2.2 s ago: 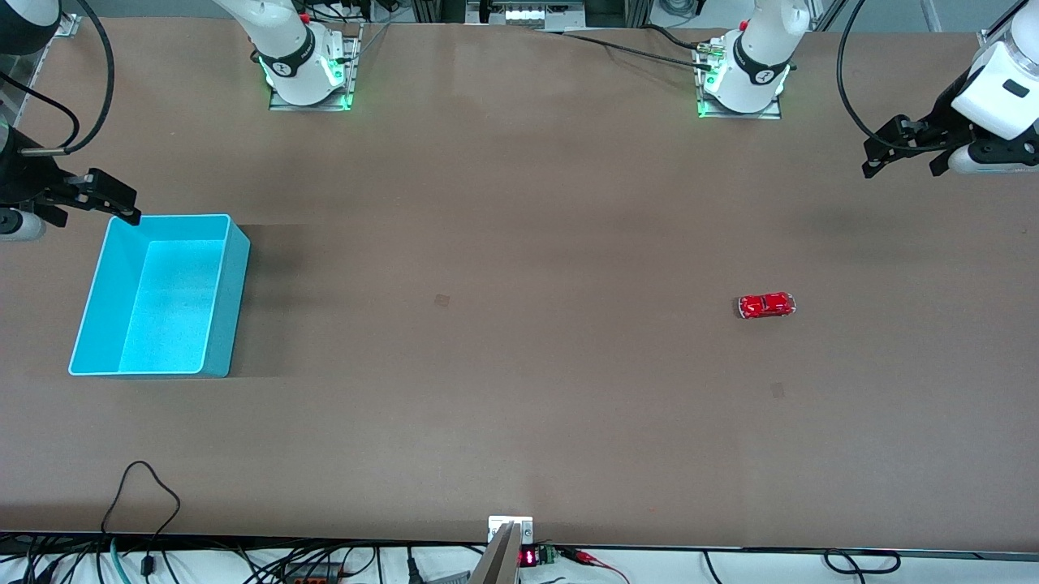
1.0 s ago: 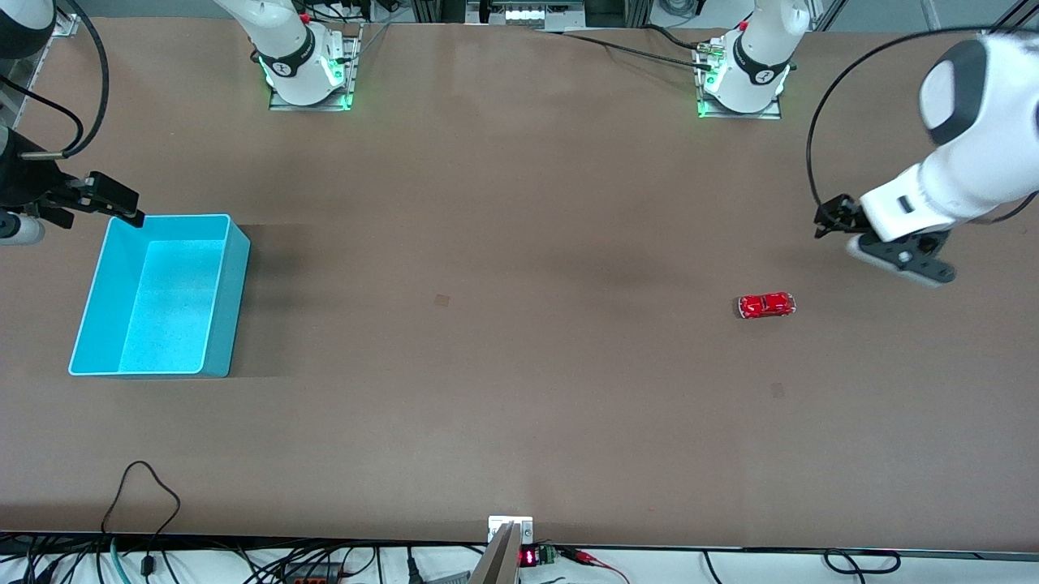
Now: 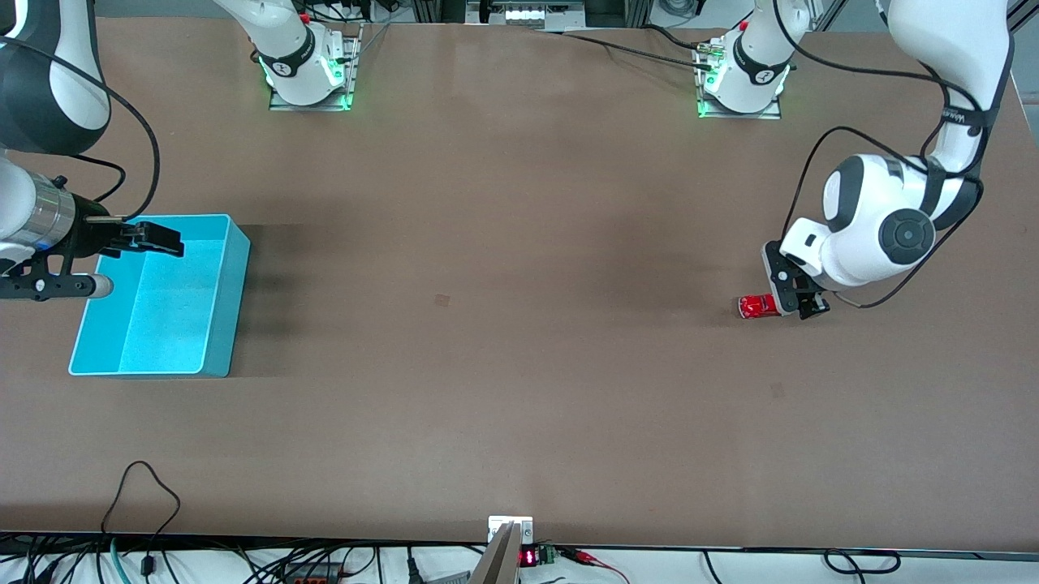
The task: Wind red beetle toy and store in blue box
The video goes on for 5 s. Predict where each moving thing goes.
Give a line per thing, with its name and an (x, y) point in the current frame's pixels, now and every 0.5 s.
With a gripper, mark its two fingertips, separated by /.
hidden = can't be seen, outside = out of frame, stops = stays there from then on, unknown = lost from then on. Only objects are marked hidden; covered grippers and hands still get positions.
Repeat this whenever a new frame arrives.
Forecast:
red beetle toy car: (765, 305) (765, 305) (765, 305) (765, 305) (765, 305) (765, 305) (764, 305) (763, 304) (764, 303) (772, 303) (821, 298)
robot's left gripper: (777, 262)/(790, 304) (774, 277)/(782, 319) (776, 282)/(784, 323) (774, 280)/(782, 319) (774, 282)/(781, 319) (772, 286)/(778, 319) (771, 292)/(775, 313) (769, 293)/(771, 312) (769, 293)/(771, 312) (776, 293)/(779, 312) (836, 288)/(838, 307)

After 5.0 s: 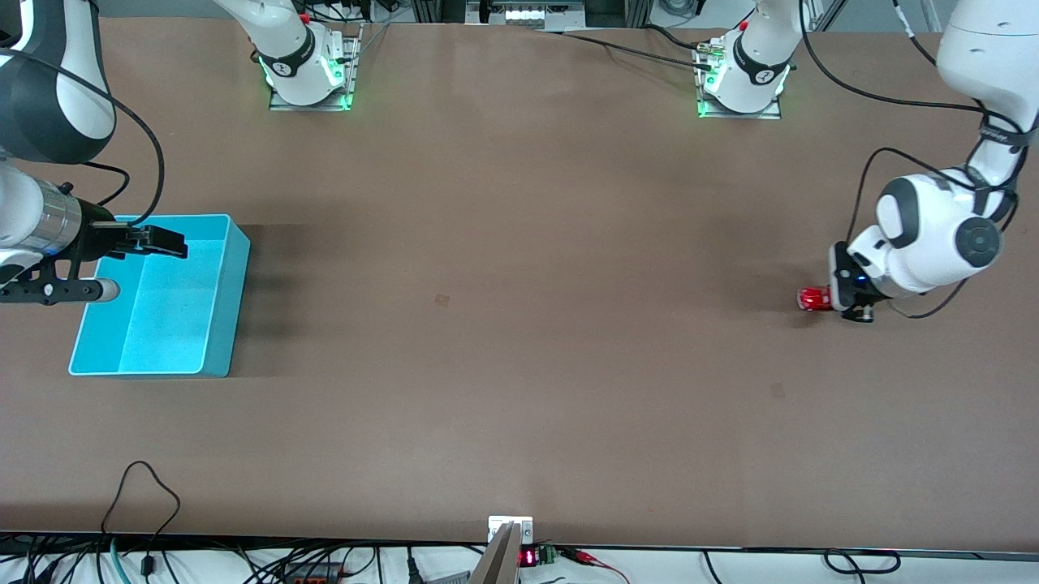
red beetle toy car: (825, 298) (790, 297) (660, 296) (471, 293) (324, 290) (279, 289) stops
robot's left gripper: (831, 289)/(833, 307) (841, 282)/(840, 317) (806, 262)/(795, 308) (764, 265)/(773, 315) (778, 294)/(820, 335) (843, 306)/(903, 319) (879, 262)/(943, 261) (886, 259)/(949, 257) (891, 254)/(955, 254) (883, 239)/(946, 239) (878, 222)/(941, 223)
robot's right gripper: (126, 253)/(182, 252) (126, 253)/(182, 252) (126, 253)/(182, 252) (126, 253)/(182, 252) (126, 253)/(182, 252) (127, 253)/(183, 253) (140, 250)/(195, 247) (196, 259)/(245, 249) (227, 286)/(255, 248) (255, 307)/(266, 268) (273, 311)/(281, 273)

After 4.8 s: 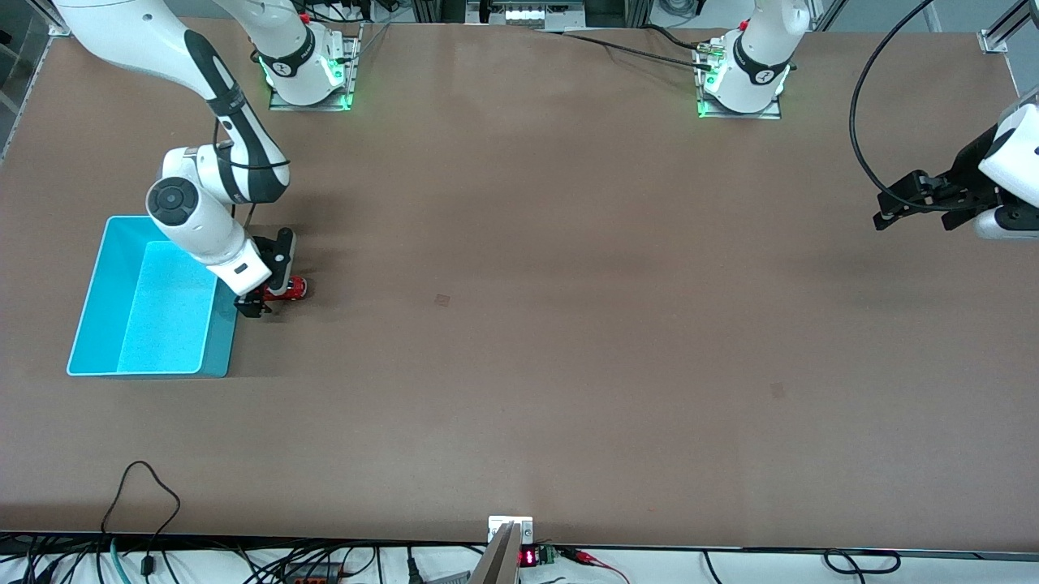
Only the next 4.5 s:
red beetle toy car: (279, 289) (279, 289) (271, 297) (247, 308) (187, 296) (164, 278) (181, 274) stops
robot's right gripper: (266, 310)/(275, 272) (277, 311)/(284, 275) (278, 307)/(282, 289) (258, 320)/(275, 305) (153, 302)/(175, 297) (153, 281)/(174, 281) (164, 281)/(191, 280) (115, 284)/(163, 282) (67, 241)/(126, 234) (63, 207)/(130, 202)

